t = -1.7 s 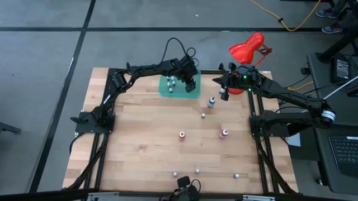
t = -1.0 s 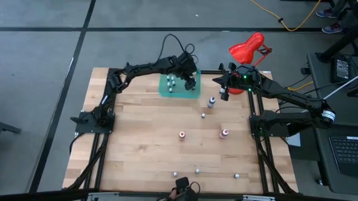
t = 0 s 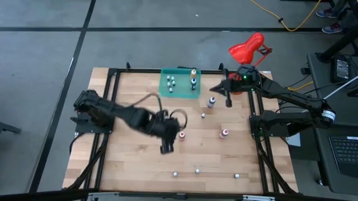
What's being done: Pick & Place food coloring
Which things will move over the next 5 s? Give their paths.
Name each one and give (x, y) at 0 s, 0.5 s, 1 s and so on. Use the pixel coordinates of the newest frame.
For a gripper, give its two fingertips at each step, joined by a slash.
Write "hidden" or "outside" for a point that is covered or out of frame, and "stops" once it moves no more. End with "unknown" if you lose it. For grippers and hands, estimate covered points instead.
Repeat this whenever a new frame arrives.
robot's left gripper: (174, 129)/(176, 138) (166, 160)/(168, 169) (172, 173)/(172, 182) (177, 167)/(178, 176) (177, 169)/(178, 178) (177, 170)/(178, 179) (178, 171)/(178, 176) (178, 173)/(178, 176) (179, 150)/(180, 153) (177, 105)/(179, 107) (176, 80)/(177, 83)
robot's right gripper: (210, 91)/(210, 91) (208, 110)/(208, 110) (211, 117)/(211, 116) (213, 125)/(213, 125) (214, 126)/(213, 126) (214, 126)/(214, 126) (214, 126)/(214, 126) (214, 126)/(214, 126) (213, 124)/(213, 124) (210, 107)/(210, 106) (211, 91)/(211, 90)

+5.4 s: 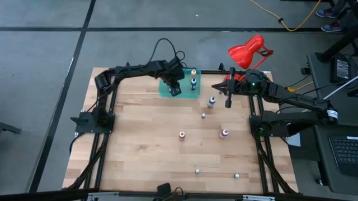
robot's left gripper: (178, 85)/(179, 87) (178, 86)/(178, 88) (177, 87)/(178, 89) (177, 86)/(178, 90) (178, 81)/(180, 86) (180, 95)/(179, 101) (179, 115)/(179, 121) (176, 131)/(176, 139) (178, 127)/(179, 137) (185, 132)/(185, 142) (184, 133)/(185, 139)

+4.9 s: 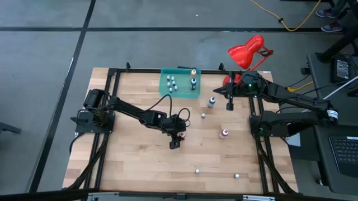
red food coloring bottle: (182, 136) (179, 124) (177, 108) (176, 85) (180, 70) (186, 70) (189, 72) stops
robot's left gripper: (184, 132)/(184, 139) (189, 129)/(189, 134) (177, 104)/(178, 110) (176, 81)/(178, 86) (181, 70)/(183, 74) (186, 69)/(187, 73) (191, 70)/(192, 74) (191, 70)/(192, 74) (191, 72)/(192, 76) (190, 71)/(191, 77) (187, 58)/(189, 65)
robot's right gripper: (213, 91)/(214, 91) (214, 92)/(214, 92) (214, 92)/(214, 92) (214, 91)/(214, 91) (214, 88)/(214, 88) (215, 86)/(215, 86) stops

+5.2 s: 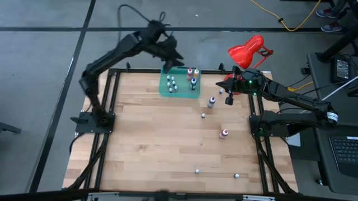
robot's left gripper: (183, 59)/(184, 65) (171, 101)/(171, 101) (140, 105)/(140, 105) (142, 115)/(142, 115) stops
robot's right gripper: (216, 84)/(216, 84) (215, 83)/(215, 83) (215, 83)/(215, 83) (215, 84)/(215, 84) (214, 86)/(214, 86) (218, 90)/(220, 85) (223, 91)/(226, 87) (220, 85)/(223, 81) (221, 91)/(224, 87) (222, 91)/(225, 87) (221, 93)/(224, 90)

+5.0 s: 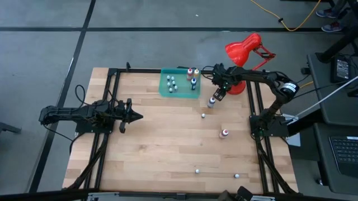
robot's right gripper: (221, 93)/(224, 90) (220, 92)/(222, 90) (221, 93)/(222, 91) (216, 87)/(217, 85) (204, 84)/(204, 81) (193, 79)/(194, 77) (182, 83)/(183, 81) (180, 85)/(180, 83) (180, 85)/(181, 83) (180, 88)/(181, 86) (180, 92)/(181, 90)

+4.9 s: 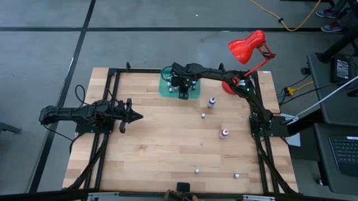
purple food coloring bottle: (211, 102) (211, 102) (211, 102) (211, 102) (211, 102) (211, 102) (211, 102) (211, 102) (211, 102) (210, 102) (200, 91)
robot's right gripper: (181, 92)/(181, 90) (179, 91)/(179, 89) (178, 92)/(179, 89) (179, 93)/(179, 88) (181, 82)/(181, 77) (208, 92)/(209, 88) (216, 99)/(219, 92) (212, 104)/(216, 94) (209, 103)/(213, 95) (209, 104)/(211, 100) (199, 91)/(200, 86)

